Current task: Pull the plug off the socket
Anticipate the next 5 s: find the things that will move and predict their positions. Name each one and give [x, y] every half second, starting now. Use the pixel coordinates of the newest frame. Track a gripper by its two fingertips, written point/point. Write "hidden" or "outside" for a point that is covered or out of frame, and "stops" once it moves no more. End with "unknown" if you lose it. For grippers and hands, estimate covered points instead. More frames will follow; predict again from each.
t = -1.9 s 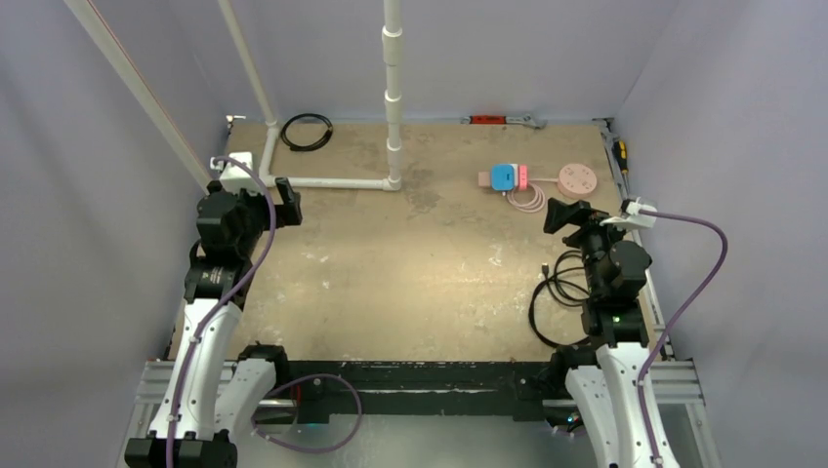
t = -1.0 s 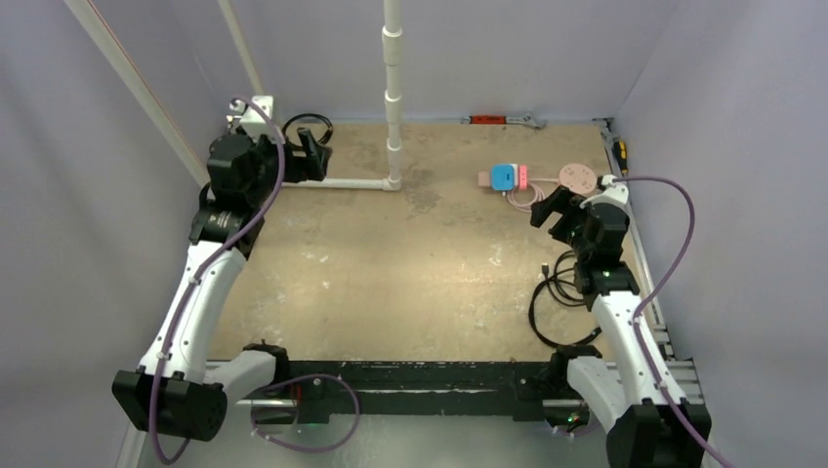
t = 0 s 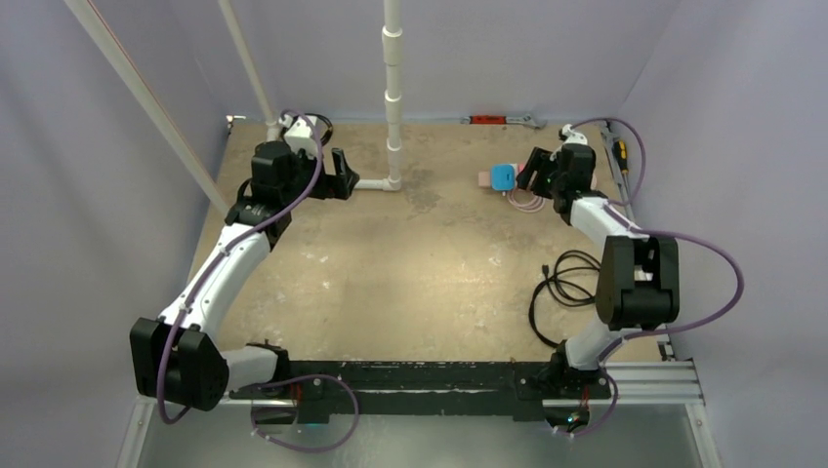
bright pink plug adapter: [521, 177] [521, 177] [521, 177] hidden [476, 216] hidden hidden hidden [449, 270] [453, 268] [459, 263]
blue plug adapter: [503, 177] [503, 177] [503, 177] [496, 182] [455, 220] [439, 247] [424, 275] [422, 278] [423, 277] [427, 275] [432, 270]
white cube socket: [506, 180] [506, 180] [506, 180] [498, 182] [461, 219] [444, 245] [429, 271] [427, 274] [428, 273] [433, 272] [438, 266]
dusty pink charger plug: [484, 180] [484, 180] [484, 180] [478, 182] [439, 224] [422, 251] [407, 277] [405, 281] [406, 279] [411, 276] [414, 268]
round pink power strip with cord: [577, 180] [577, 180] [577, 180] [573, 180] [538, 202] [524, 223] [510, 243] [508, 246] [510, 246] [515, 246] [520, 247]
robot's left gripper: [324, 171]/[357, 176] [327, 175]/[360, 180] [331, 179]/[363, 184] [333, 180]/[364, 185] [349, 183]/[378, 190] [399, 219]/[422, 230] [406, 237]/[428, 247] [414, 249]/[435, 260] [415, 250]/[436, 261] [411, 239]/[433, 253] [417, 235]/[437, 250]
robot's right gripper: [519, 177]/[541, 184] [515, 181]/[532, 185] [517, 179]/[526, 181] [514, 184]/[518, 184] [480, 217]/[484, 217] [450, 259]/[455, 258] [440, 265]/[460, 263] [439, 266]/[466, 262] [447, 267]/[465, 265] [447, 271]/[455, 269] [460, 262]/[465, 261]

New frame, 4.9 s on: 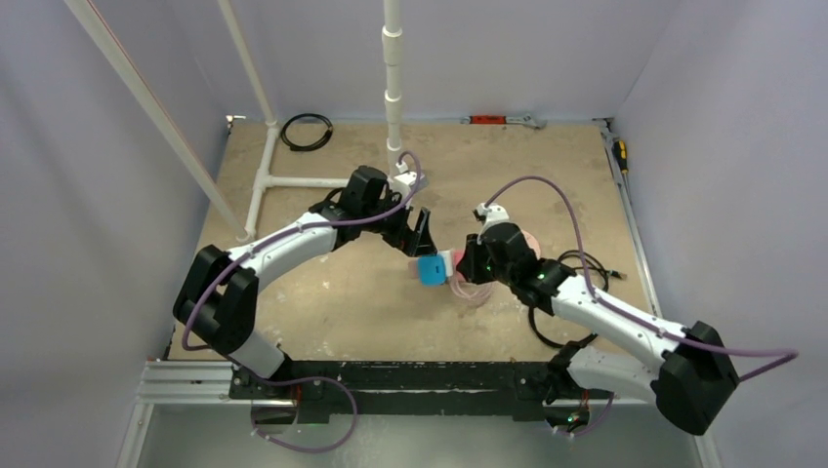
bright pink plug adapter: [459, 262] [458, 263] [454, 263] [453, 262] [453, 262] [452, 262] [452, 261] [453, 259] [455, 258] [459, 253] [480, 237]
blue plug adapter: [432, 270] [430, 270] [427, 270] [425, 271] [425, 273] [423, 274] [423, 271] [420, 270] [415, 270] [412, 270] [409, 267]
round pink power strip with cord: [520, 247] [520, 250] [519, 252] [521, 258] [524, 267] [523, 269] [523, 269] [520, 270] [516, 271] stops
robot's left gripper: [415, 236]/[436, 251] [425, 235]/[443, 251] [428, 247]/[447, 262] [434, 254]/[446, 262] [434, 258]/[445, 266] [431, 258]/[443, 267] [431, 256]/[443, 264] [431, 254]/[443, 263] [427, 256]/[440, 265] [424, 257]/[438, 265] [417, 246]/[432, 256]
robot's right gripper: [459, 266]/[464, 265] [456, 267]/[462, 265] [455, 264]/[461, 262] [453, 265]/[459, 263] [452, 270]/[458, 267] [450, 270]/[455, 268] [453, 266]/[459, 264] [454, 265]/[460, 264] [456, 266]/[462, 265] [453, 260]/[459, 259] [478, 242]/[484, 242]

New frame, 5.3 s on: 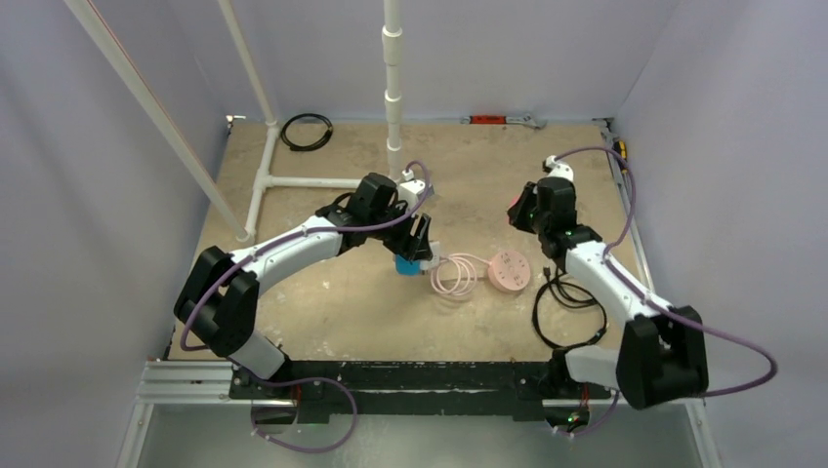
bright pink plug adapter: [515, 213] [532, 224] stops
robot's left gripper: [416, 244]/[431, 255] [416, 245]/[431, 255] [416, 246]/[431, 257] [413, 249]/[429, 258] [414, 251]/[430, 259] [408, 220]/[433, 238] [384, 254]/[406, 263] [386, 260]/[405, 265] [390, 266]/[409, 271] [401, 264]/[414, 267] [413, 264]/[416, 266]
robot's right gripper: [511, 211]/[517, 213] [532, 217]/[536, 220] [530, 218]/[542, 224] [536, 208]/[559, 220] [523, 212]/[548, 221] [493, 224]/[519, 225] [461, 266]/[486, 264] [449, 278]/[473, 277] stops

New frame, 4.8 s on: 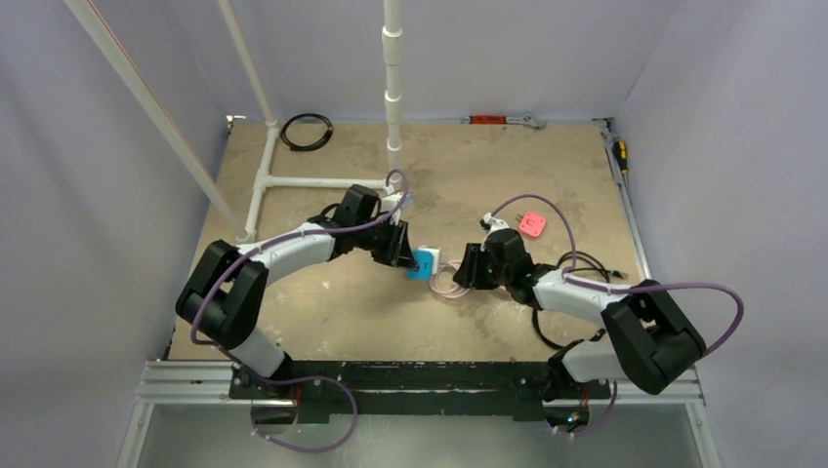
blue plug adapter: [419, 265] [418, 264] [415, 250] [418, 248] [393, 269] [395, 275] [395, 275] [395, 275] hidden hidden hidden
white cube socket: [430, 260] [428, 259] [427, 247] [427, 246] [402, 264] [400, 266] [400, 266] [400, 266] hidden hidden hidden
dusty pink charger plug: [422, 249] [422, 248] hidden hidden [375, 271] [376, 275] [376, 275] [376, 275] hidden hidden hidden
round pink power strip with cord: [508, 271] [508, 271] [503, 271] [501, 271] [482, 270] [475, 269] [475, 268] [476, 261] stops
robot's left gripper: [412, 264]/[416, 266] [410, 263]/[414, 265] [406, 248]/[411, 251] [410, 244]/[420, 250] [400, 219]/[425, 239] [350, 198]/[381, 207] [332, 193]/[365, 199] [309, 191]/[343, 193] stops
robot's right gripper: [454, 277]/[467, 277] [455, 278]/[466, 278] [449, 274]/[459, 275] [449, 273]/[457, 274] [437, 272]/[442, 271] [427, 269]/[444, 261] [432, 238]/[460, 230] [388, 261]/[420, 251] [377, 284]/[406, 274] [396, 276]/[415, 270] [403, 268]/[409, 266]

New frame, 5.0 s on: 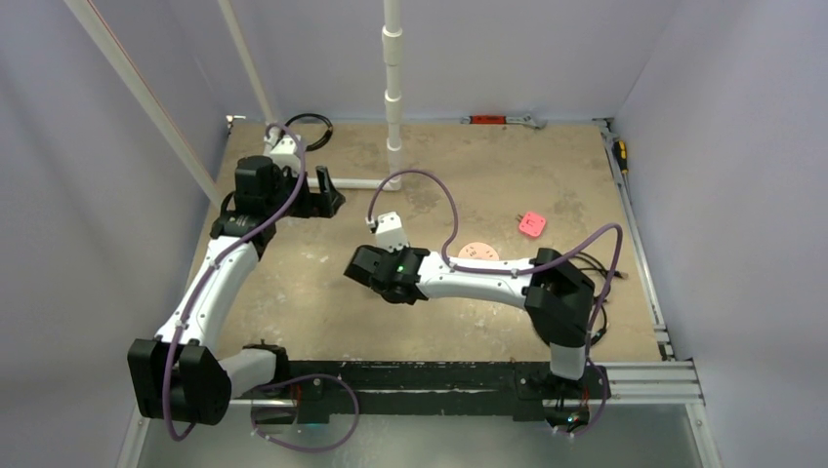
blue plug adapter: hidden hidden [430, 246] [425, 250] [421, 252] stops
round pink power strip with cord: [479, 260] [484, 259] [488, 256] [483, 255] [478, 255] [474, 255] [471, 256] [469, 256] [466, 256] [463, 259] [461, 261]
robot's left gripper: [310, 195]/[343, 198] [351, 217]/[376, 226] [388, 243]/[405, 250] [395, 250]/[412, 255] [396, 251]/[412, 256] [397, 255]/[411, 259] [394, 256]/[409, 260] stops
robot's right gripper: [403, 268]/[409, 266] [422, 262]/[428, 260] [429, 256]/[435, 254] [422, 257]/[428, 255] [417, 259]/[423, 257] stops

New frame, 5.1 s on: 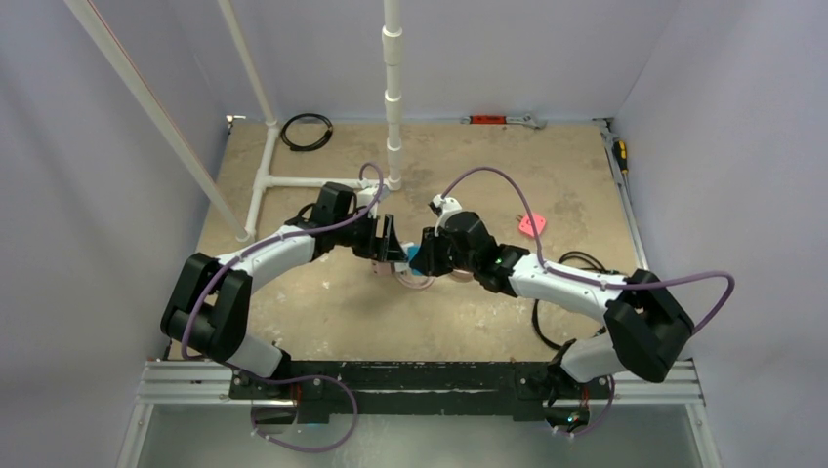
blue plug adapter: [417, 257] [409, 257] [412, 257] [417, 256] [418, 255] [419, 254] [416, 252] [413, 251] [414, 248] [434, 237] [470, 219]
white cube socket: [404, 259] [399, 260] [400, 258] [403, 255] [404, 255] [405, 254] [404, 254] [402, 255] [401, 253] [397, 249] [395, 243]
robot's left gripper: [388, 254]/[405, 259] [383, 256]/[401, 260] [386, 253]/[404, 258] [387, 252]/[404, 257] [384, 253]/[402, 258] [385, 248]/[404, 254] [389, 246]/[407, 252] [388, 247]/[406, 253] [386, 245]/[404, 251] [379, 243]/[398, 250] [377, 237]/[396, 246]
robot's right gripper: [413, 261]/[418, 260] [406, 263]/[412, 262] [413, 261]/[418, 260] [413, 261]/[418, 260] [408, 262]/[415, 261] [414, 258]/[420, 257] [418, 257]/[424, 256] [415, 257]/[421, 256] [415, 255]/[422, 254] [426, 242]/[432, 241] [451, 223]/[457, 223]

